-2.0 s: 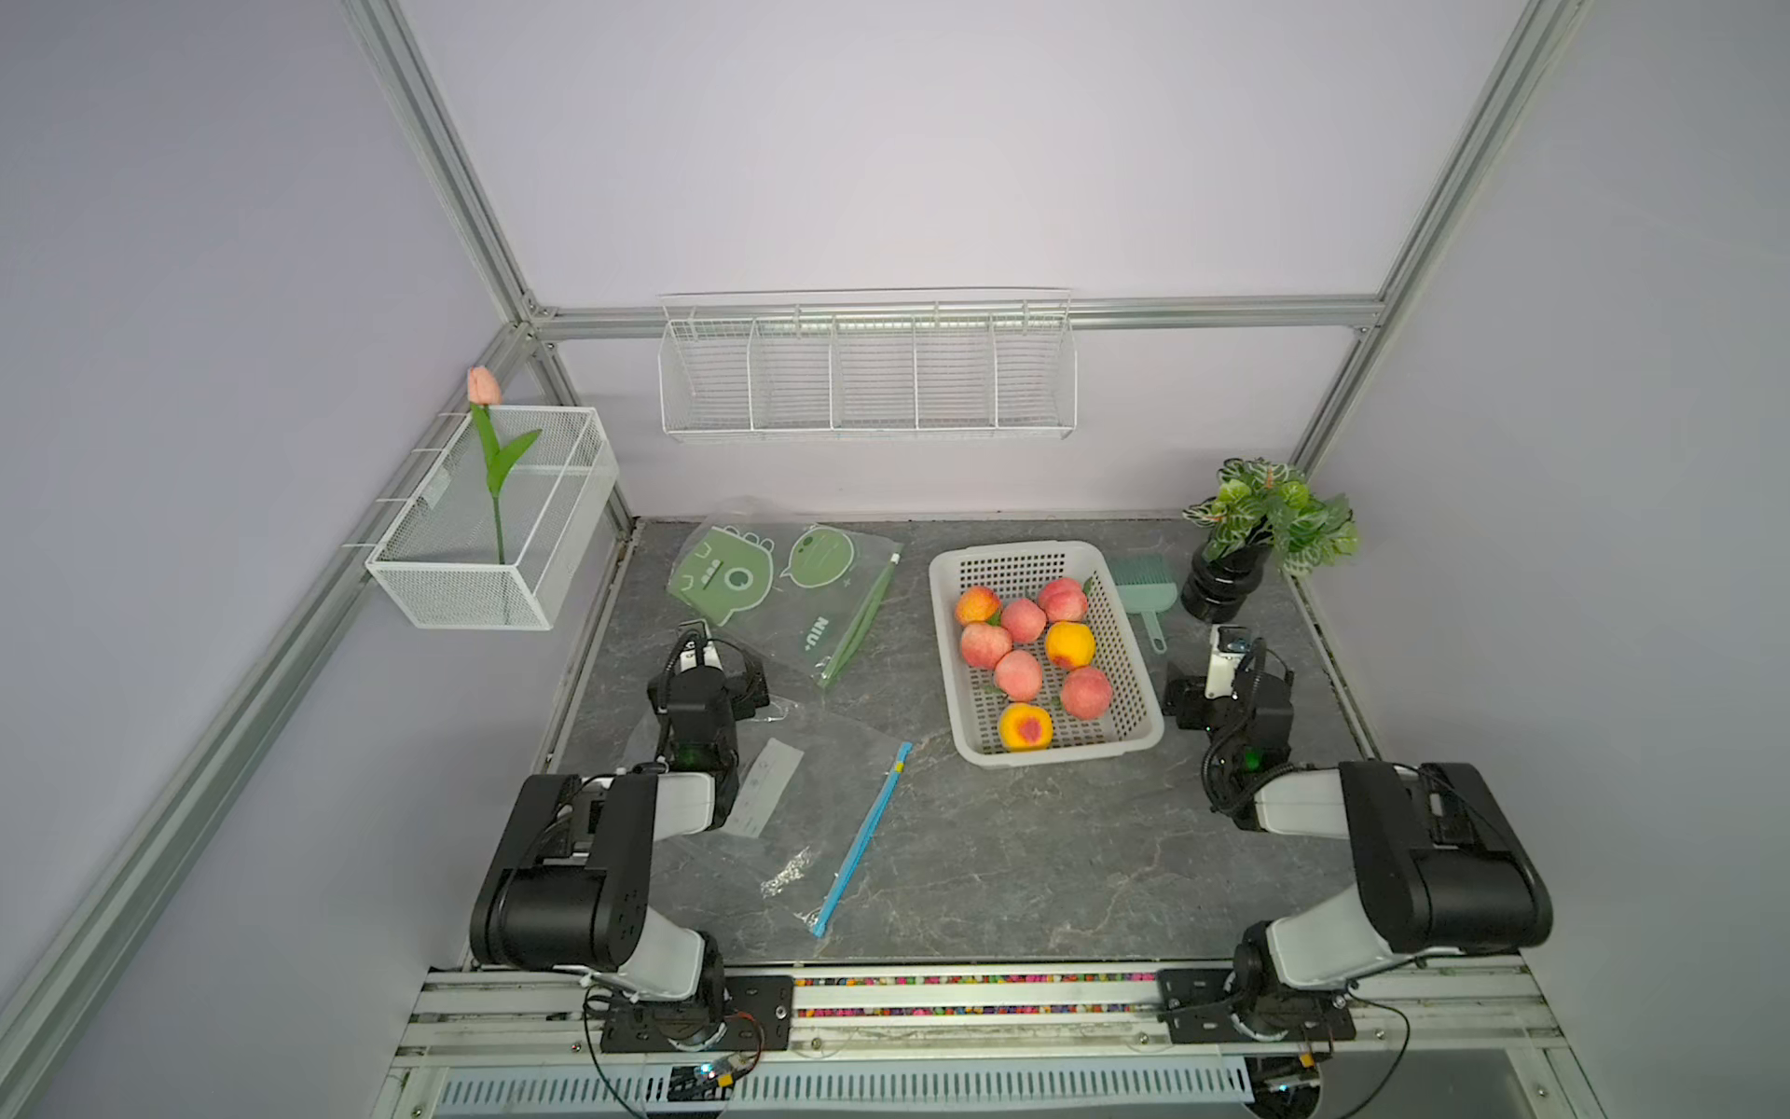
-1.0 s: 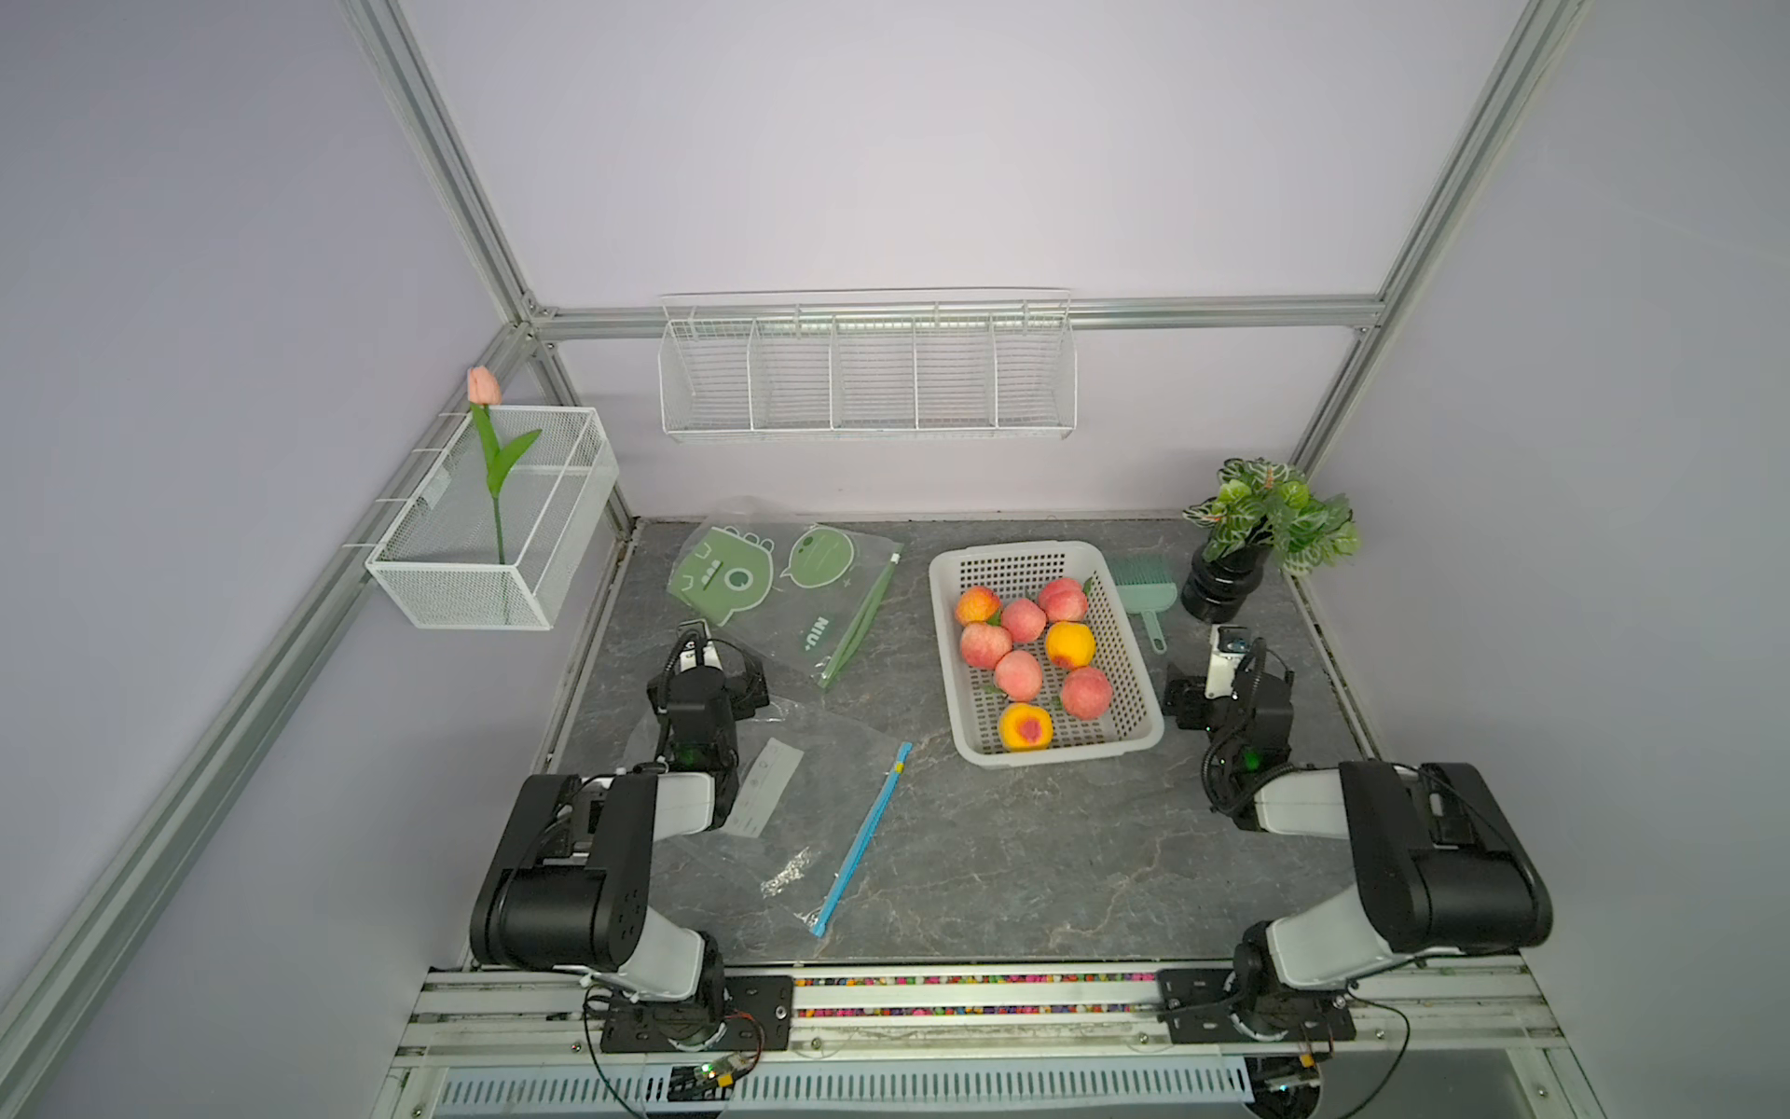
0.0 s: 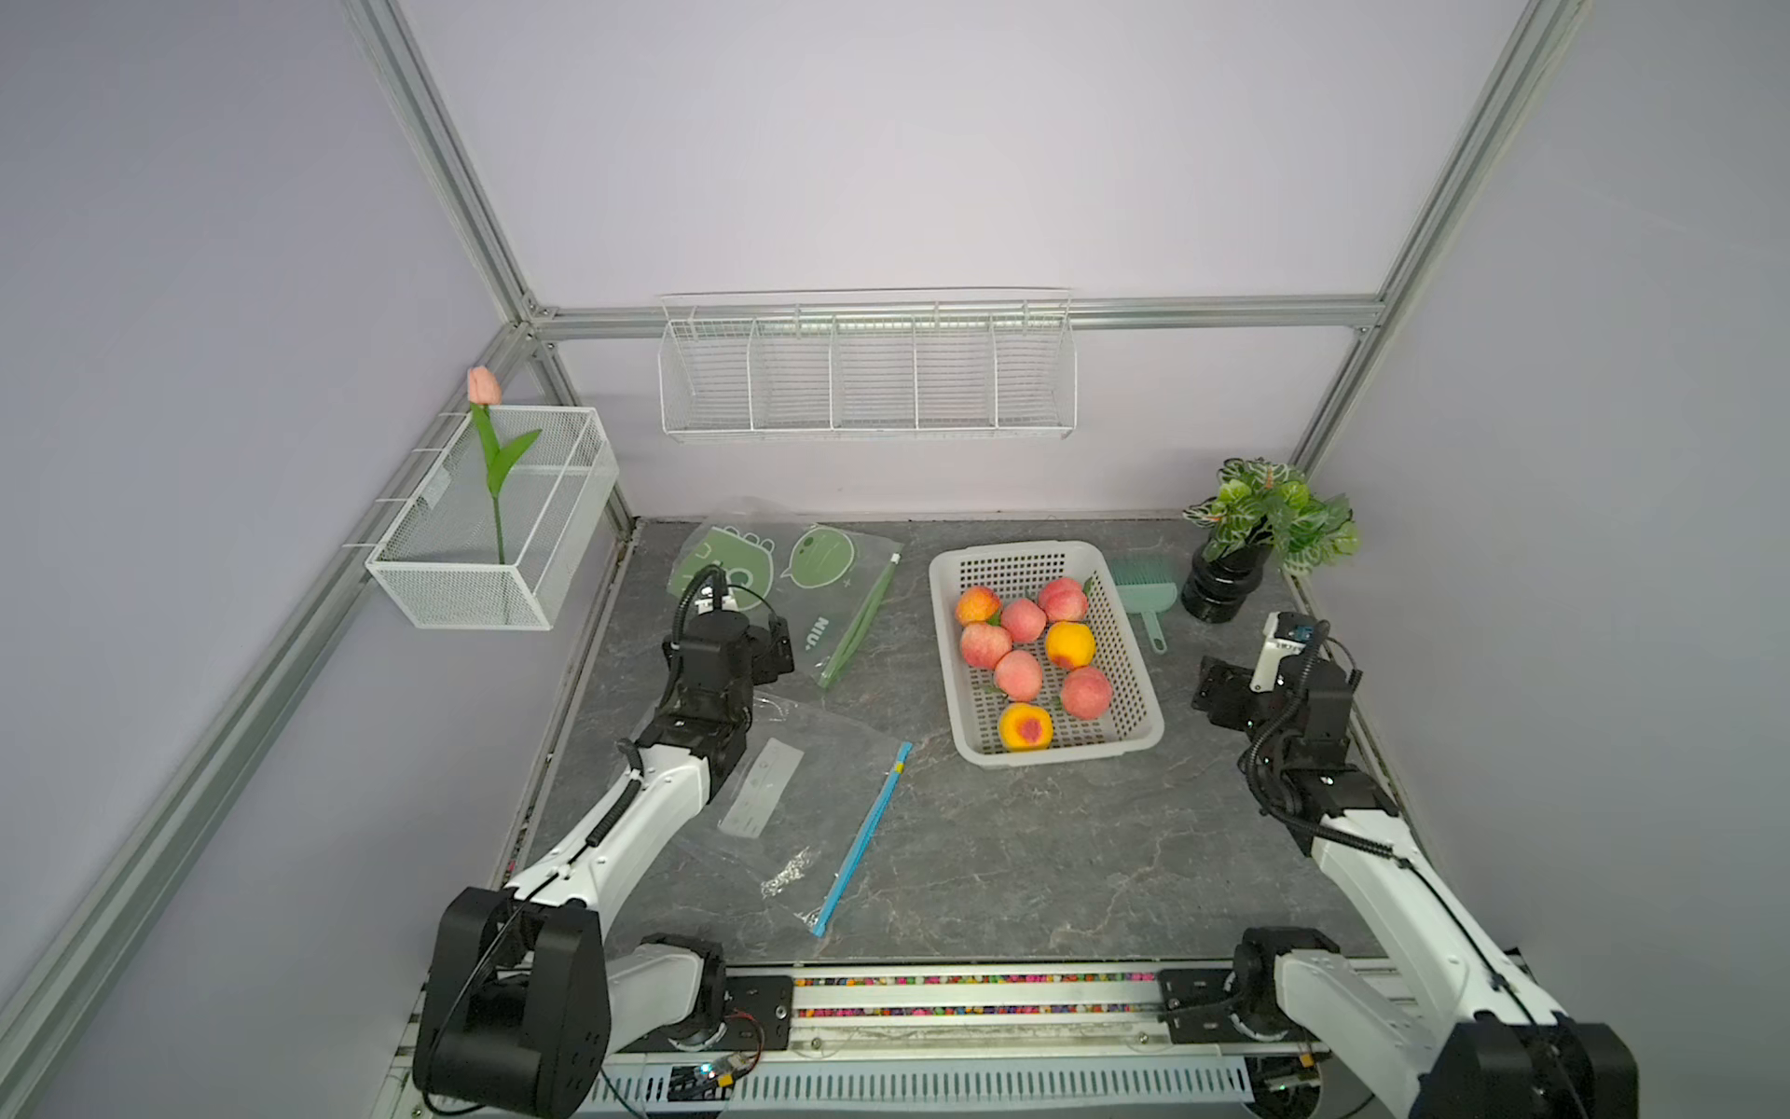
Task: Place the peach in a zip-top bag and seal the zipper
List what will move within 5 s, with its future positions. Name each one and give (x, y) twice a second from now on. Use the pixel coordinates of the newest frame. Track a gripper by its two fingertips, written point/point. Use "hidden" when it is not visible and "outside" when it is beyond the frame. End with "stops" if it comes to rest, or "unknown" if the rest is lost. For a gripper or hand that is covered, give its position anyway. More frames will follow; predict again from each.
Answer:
green-printed zip-top bag: (786, 590) (786, 590) (786, 590) (785, 590) (782, 588) (780, 587) (780, 586) (780, 585) (815, 599) (840, 607) (840, 606)
robot's left gripper: (696, 632)/(769, 621) (790, 599)/(847, 603) (827, 602)/(870, 616) (826, 604)/(866, 621) (823, 604)/(860, 620) (832, 603)/(852, 613) (840, 609)/(841, 610) (839, 593)/(839, 593) (860, 599)/(861, 599) (875, 589)/(875, 589) (883, 588)/(884, 588)
robot's right gripper: (1209, 658)/(1274, 676) (1189, 682)/(1251, 698) (1185, 682)/(1245, 699) (1185, 682)/(1244, 701) (1183, 684)/(1243, 702) (1181, 685)/(1241, 703) (1184, 685)/(1243, 703) (1156, 668)/(1213, 678) (1048, 648)/(1097, 642) (926, 612)/(963, 601) (886, 581)/(927, 572)

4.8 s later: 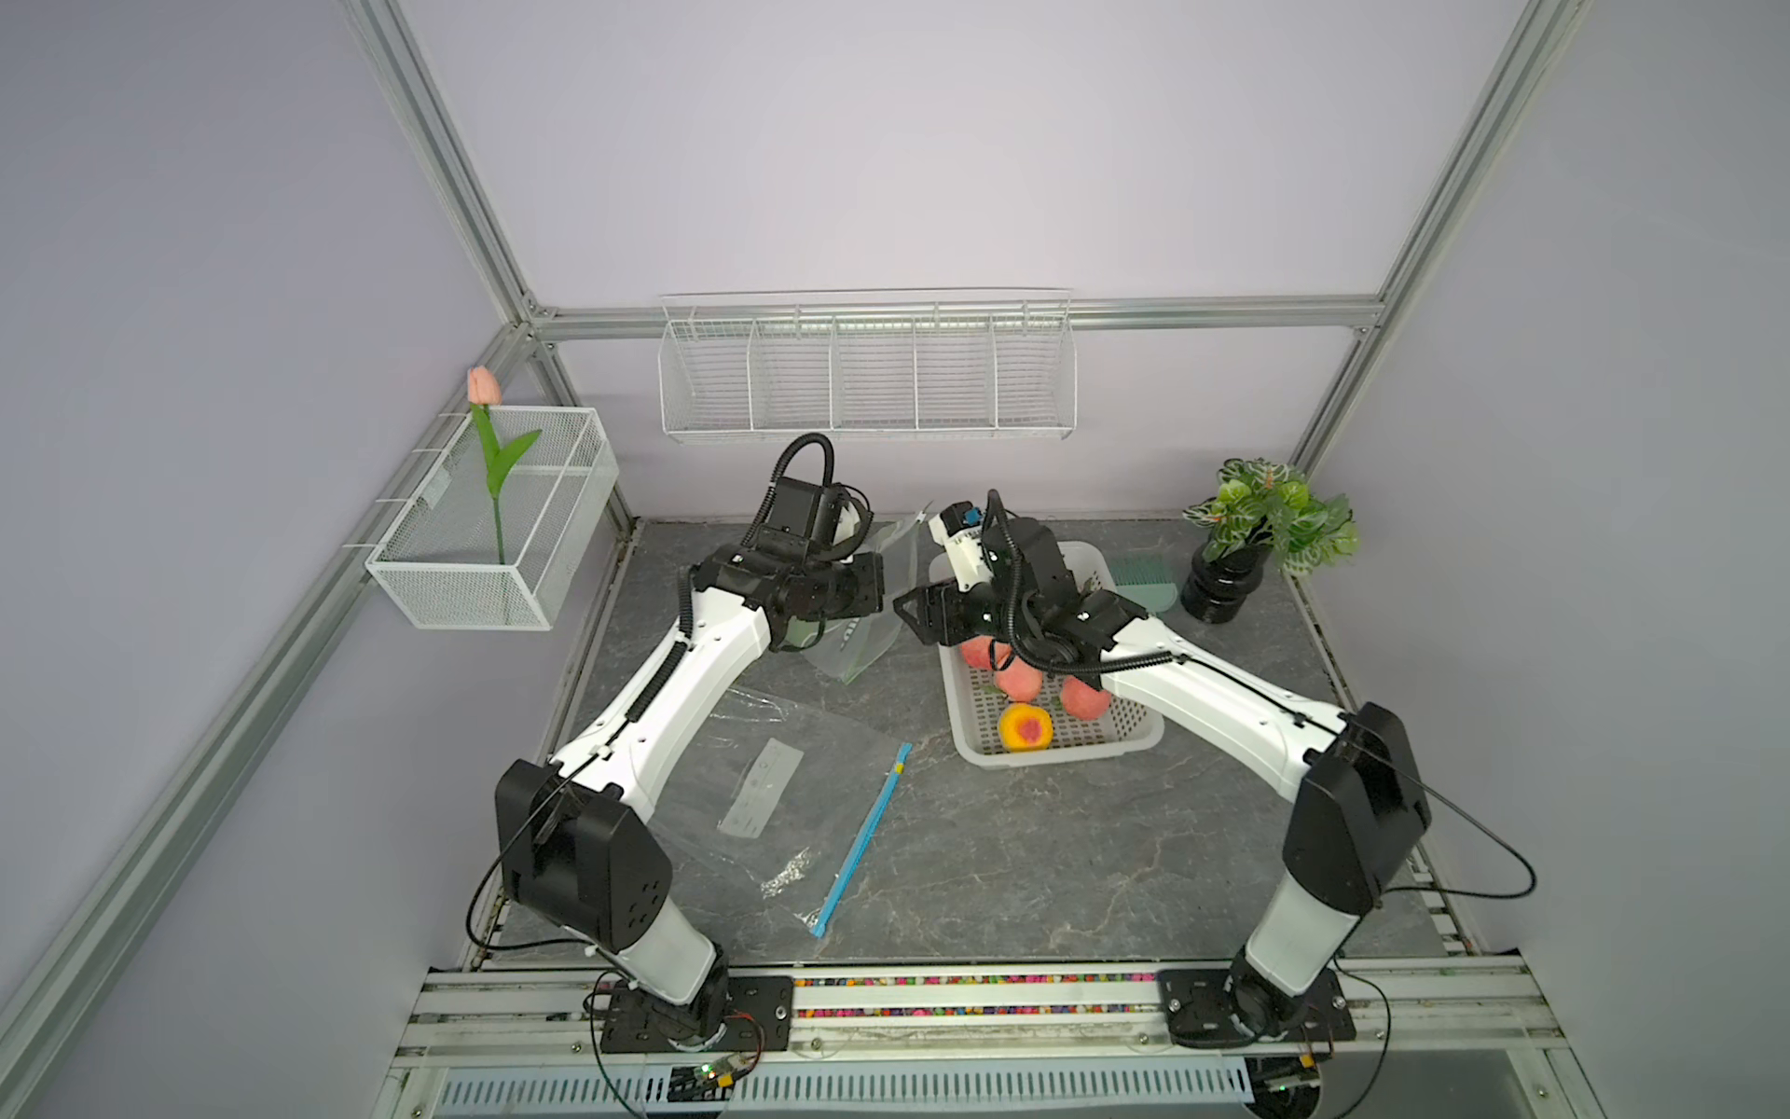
robot's left gripper: (878, 591)/(879, 591) (858, 580)/(858, 580) (816, 577)/(817, 577) (823, 581)/(823, 581) (827, 581)/(828, 580) (840, 591)/(840, 591) (854, 598)/(855, 598) stops
robot's right gripper: (895, 601)/(934, 590) (885, 577)/(930, 567) (898, 584)/(944, 573) (860, 596)/(910, 583) (887, 580)/(935, 570) (913, 586)/(961, 578) (914, 625)/(962, 618) (908, 585)/(963, 575) (982, 614)/(1036, 607) (993, 656)/(1042, 648) (997, 670)/(1043, 664)

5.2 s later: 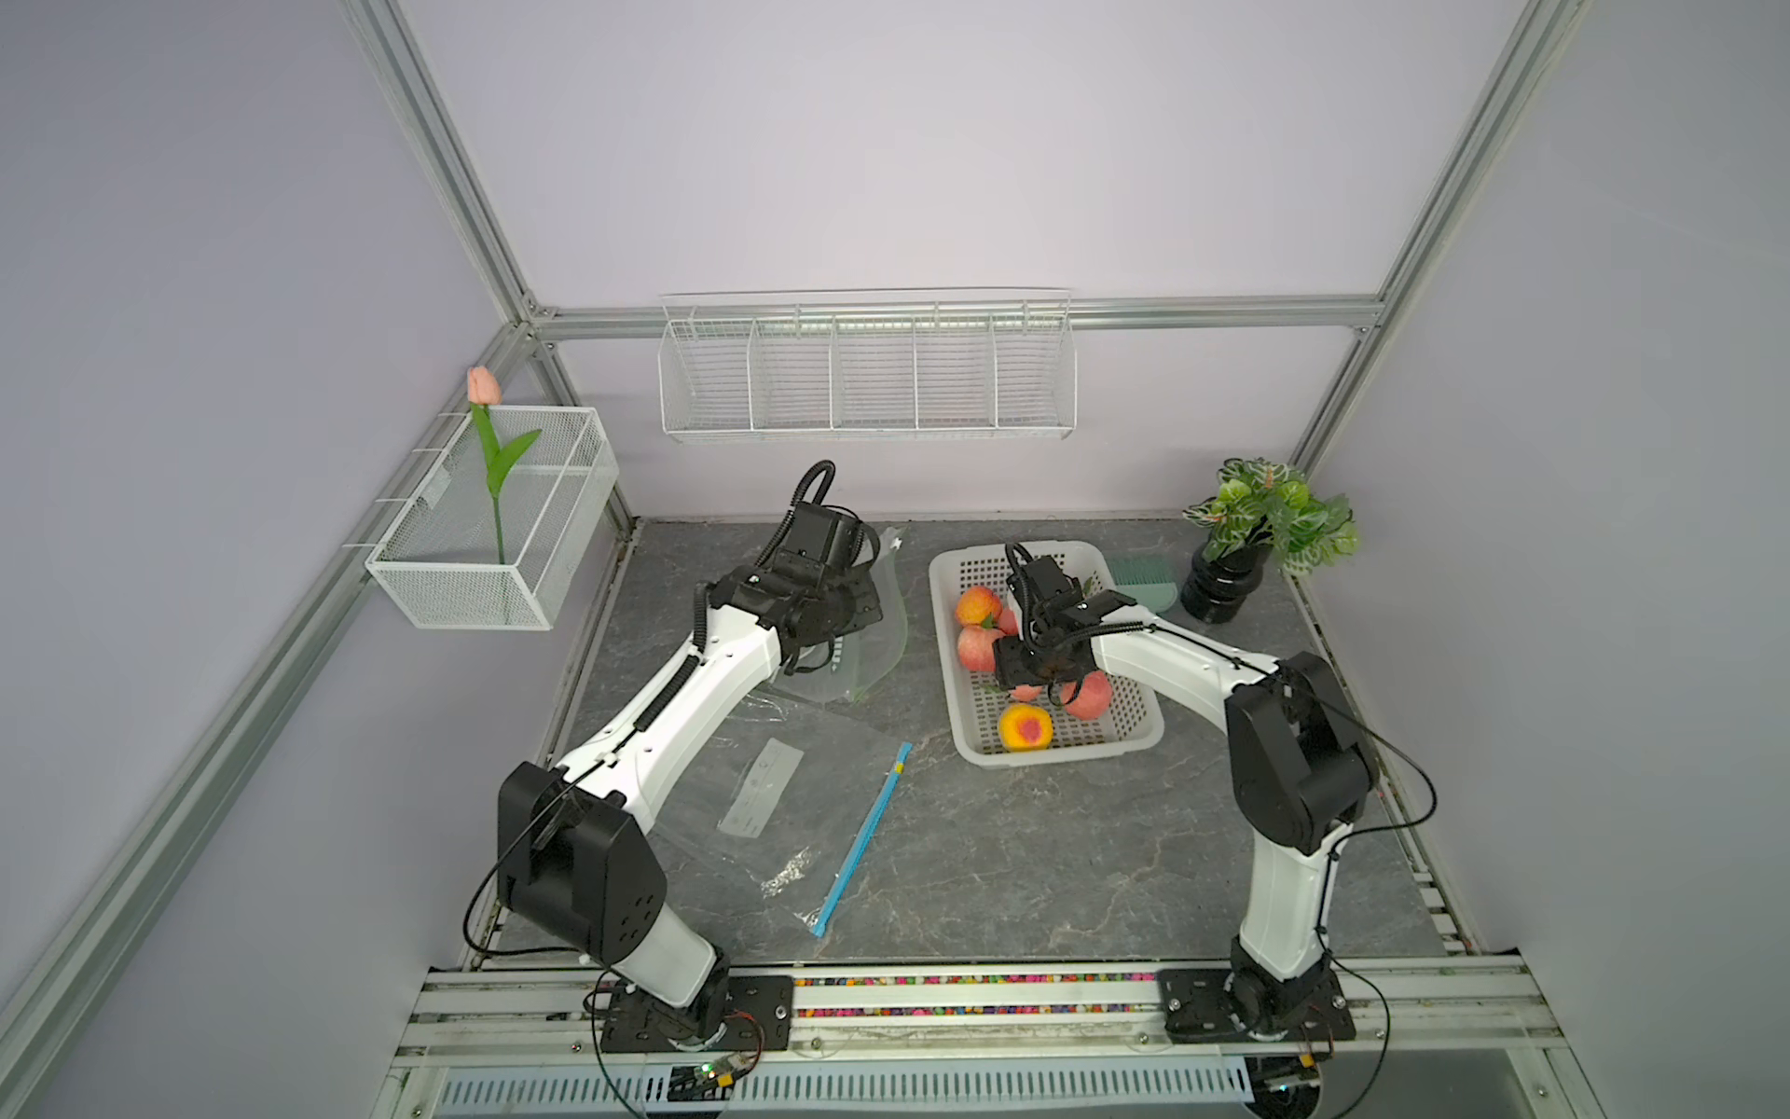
pink peach: (1024, 677) (999, 632) (973, 610) (943, 624) (913, 638) (853, 649) (847, 649) (831, 649) (840, 648) stops
robot's right gripper: (998, 669)/(1039, 665) (996, 637)/(1036, 634) (944, 594)/(979, 587) (884, 604)/(915, 595) (878, 597)/(916, 590) (875, 601)/(922, 592) (924, 593)/(977, 585) (975, 617)/(1027, 613) (967, 630)/(1015, 628) stops

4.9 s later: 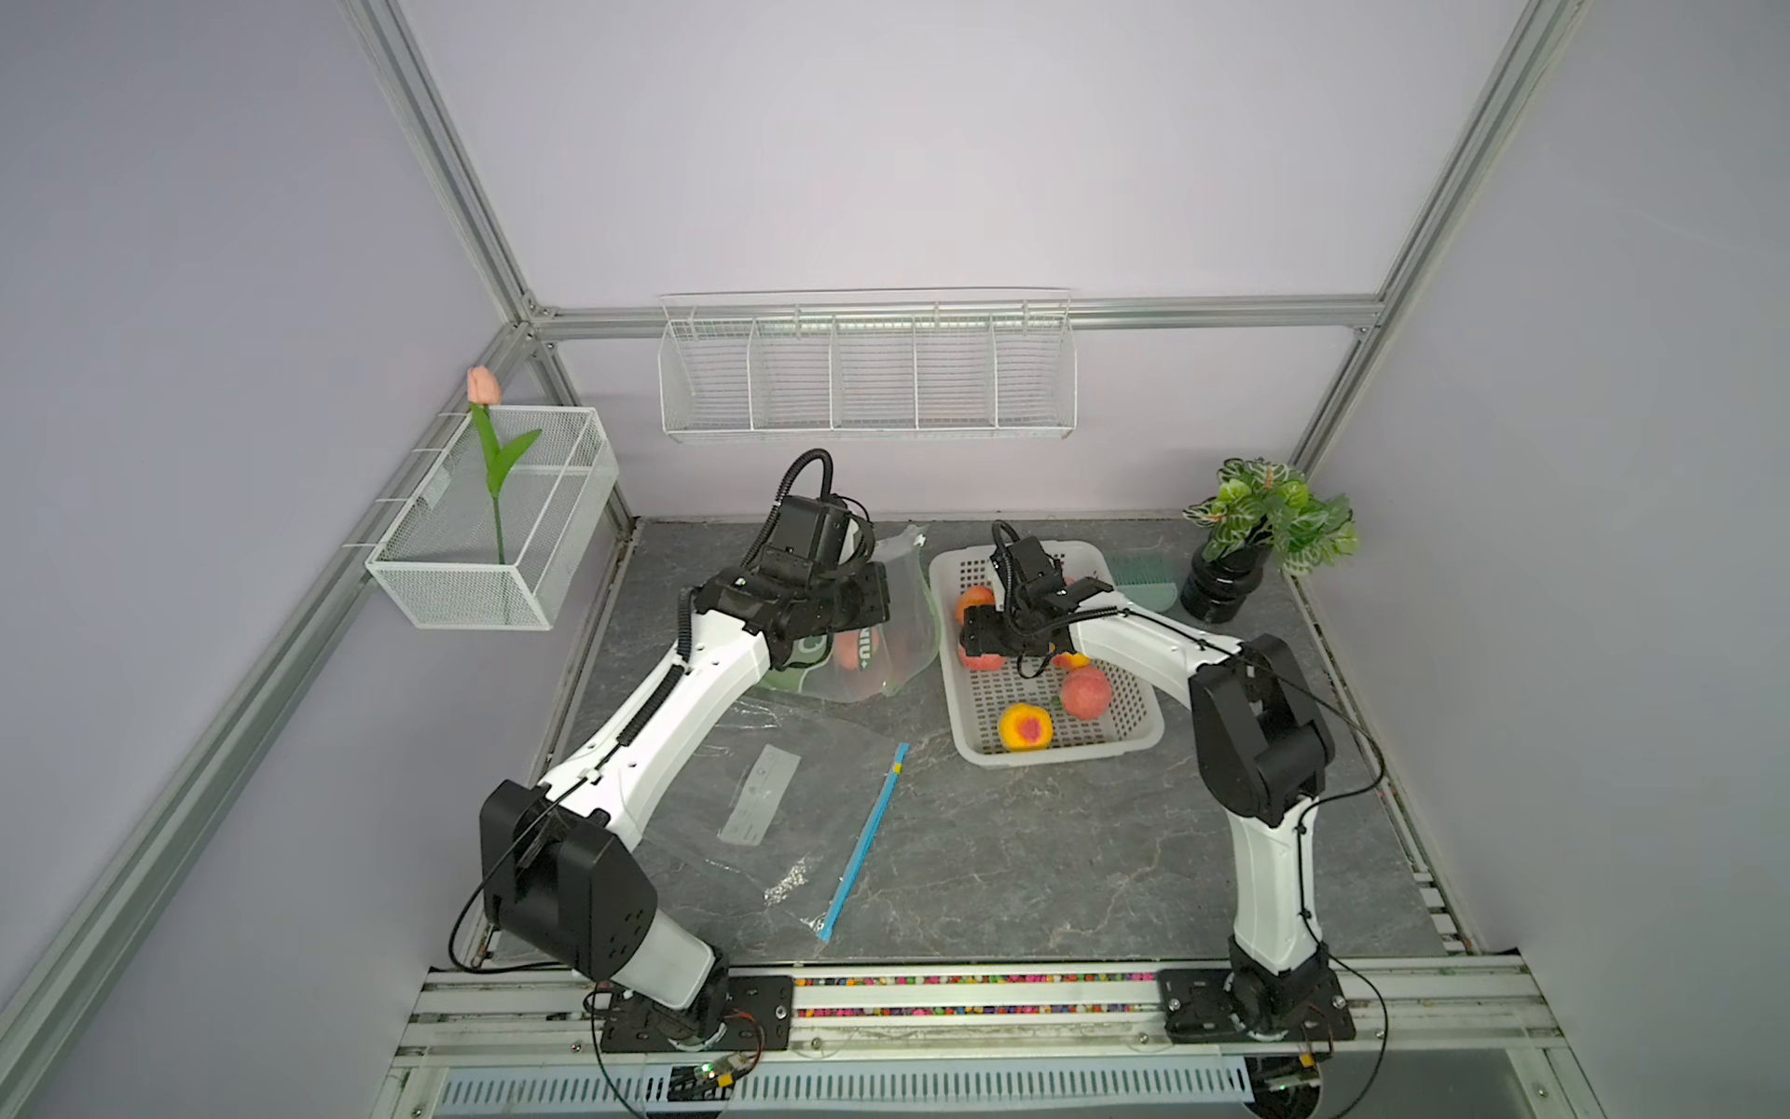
pink peach: (984, 643) (982, 599) (943, 595) (911, 598) (904, 629) (858, 655) (845, 660) stops
robot's right gripper: (961, 634)/(1004, 635) (970, 585)/(1013, 587) (936, 575)/(976, 573) (894, 586)/(934, 581) (887, 592)/(933, 585) (887, 593)/(936, 585) (956, 579)/(1013, 579) (1003, 599)/(1052, 602) stops

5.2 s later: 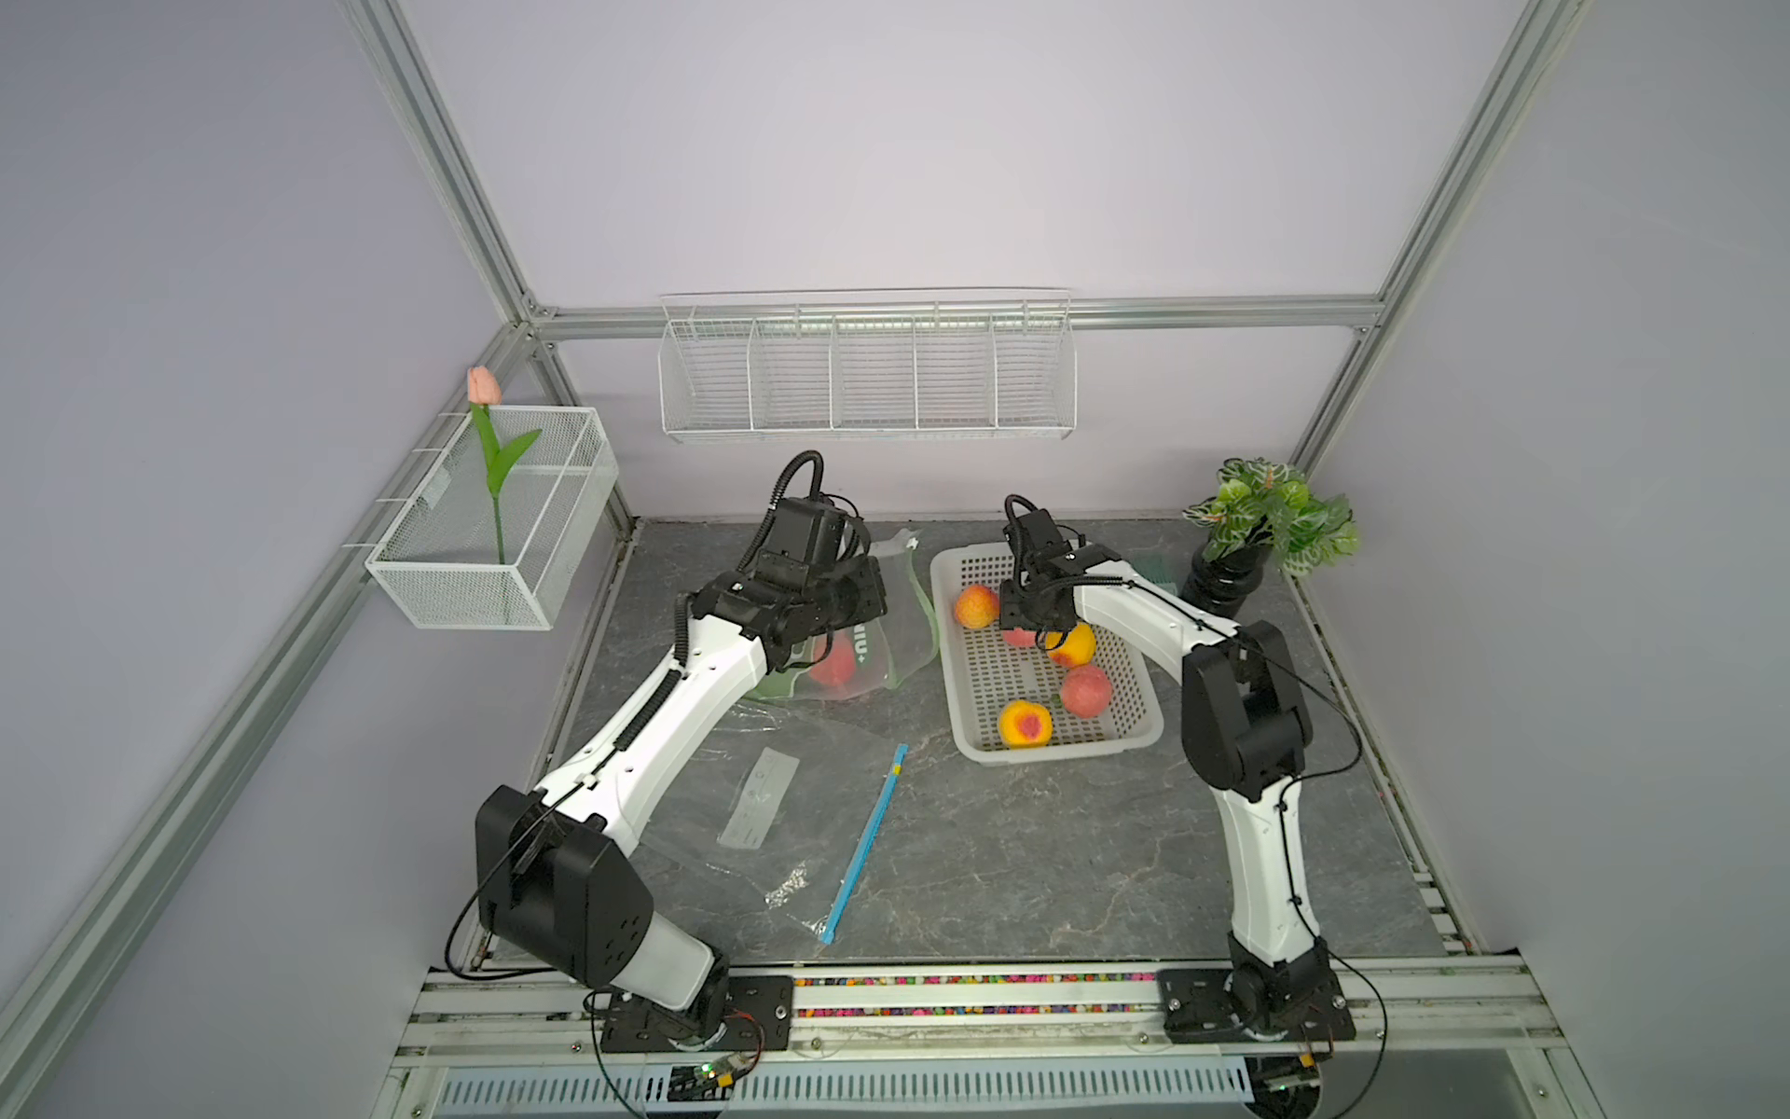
pink peach: (1021, 624) (980, 597) (936, 580) (880, 626) (840, 671) stops
robot's right gripper: (1006, 608)/(1042, 610) (1002, 568)/(1040, 573) (924, 571)/(957, 565) (887, 592)/(921, 584) (888, 593)/(937, 579) (982, 575)/(1039, 574) (973, 596)/(1022, 604) (964, 585)/(1009, 598) (959, 585)/(996, 598) (966, 592)/(998, 604) (987, 568)/(1019, 581)

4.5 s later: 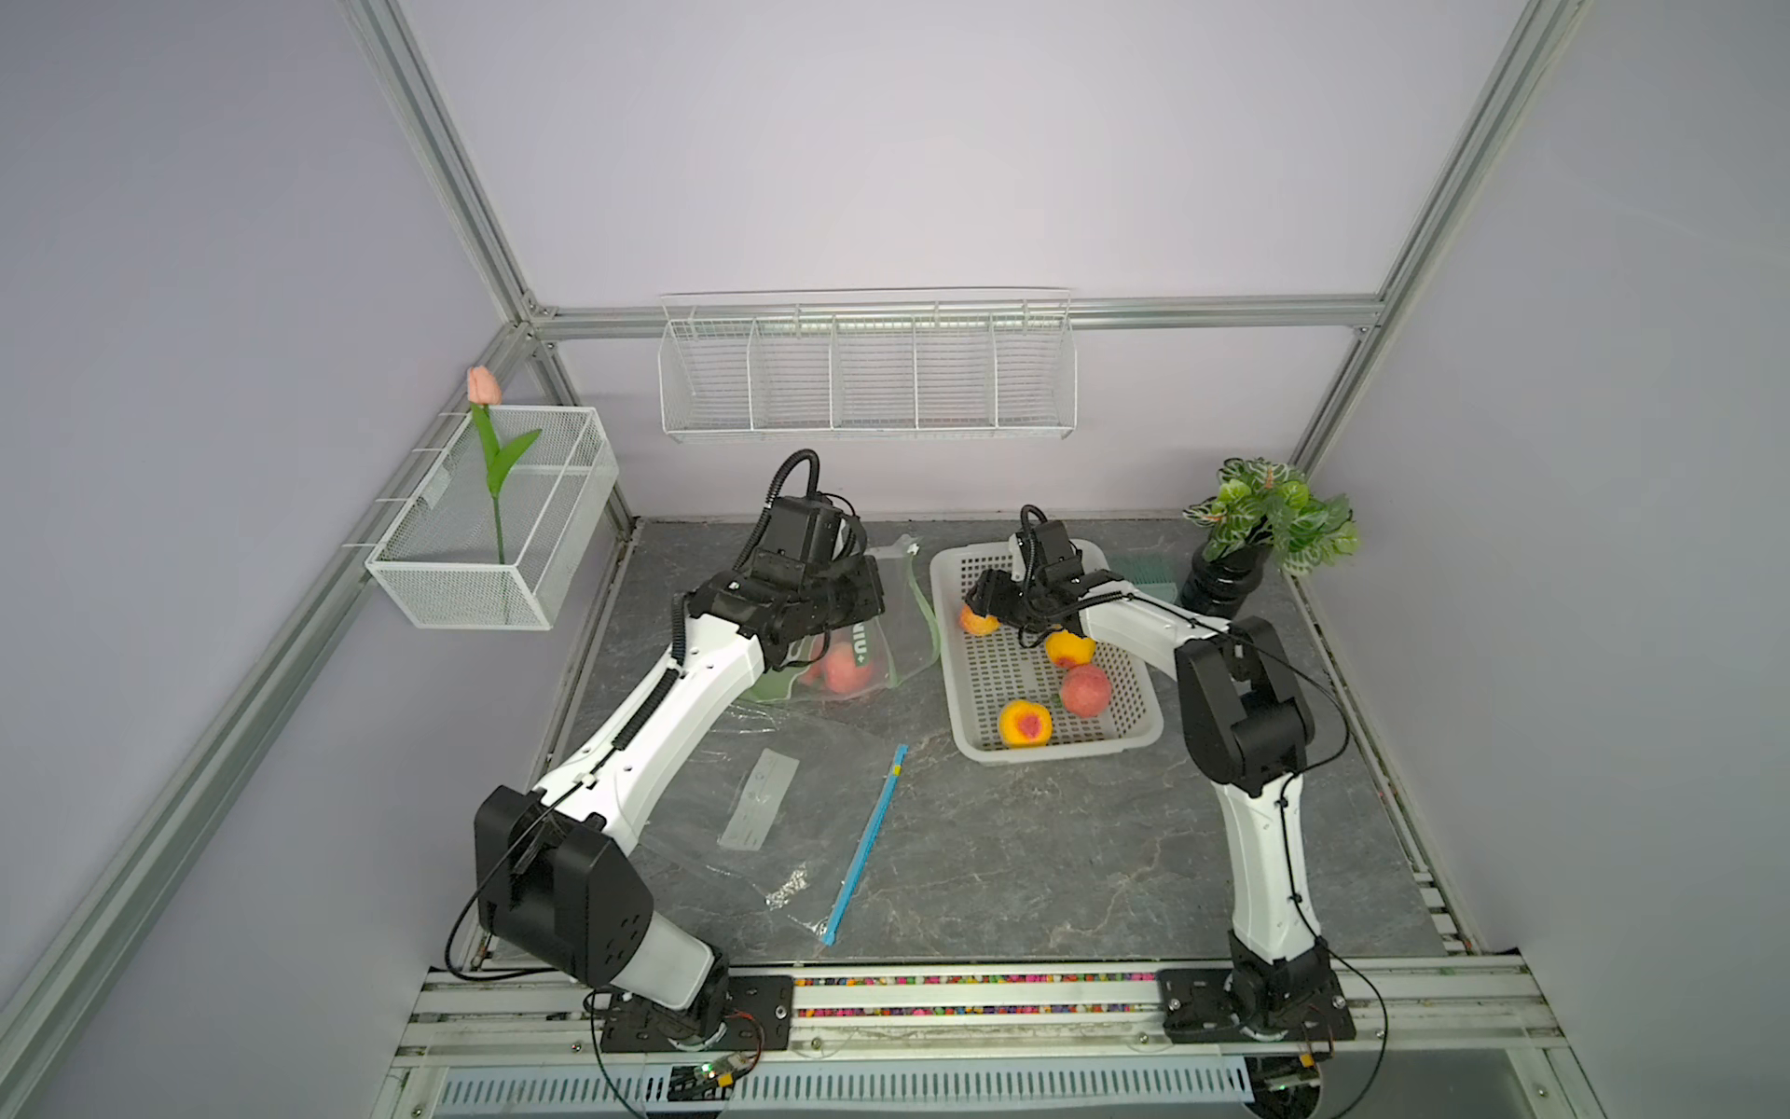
pink peach: hidden hidden hidden hidden hidden hidden hidden hidden (803, 643) (856, 609) (868, 619)
yellow-orange peach: (979, 615) (982, 587) (969, 572) (924, 583) (898, 594) (892, 605) (887, 624) (878, 655) (862, 641) (864, 641) (854, 667)
robot's left gripper: (876, 592)/(876, 592) (876, 592)/(876, 592) (876, 592)/(876, 592) (876, 592)/(877, 592) (877, 593)/(878, 592) (873, 591)/(874, 591) (869, 587)/(869, 587) (868, 588)/(868, 588) (849, 571)/(850, 571) (847, 563)/(848, 563) (860, 597)/(860, 597)
robot's right gripper: (966, 592)/(998, 604) (987, 568)/(1019, 581) (957, 557)/(991, 560) (907, 559)/(940, 555) (876, 581)/(916, 574) (874, 586)/(912, 578) (864, 596)/(910, 587) (879, 587)/(934, 578) (980, 554)/(1033, 541) (981, 594)/(1021, 552) (968, 614)/(982, 577)

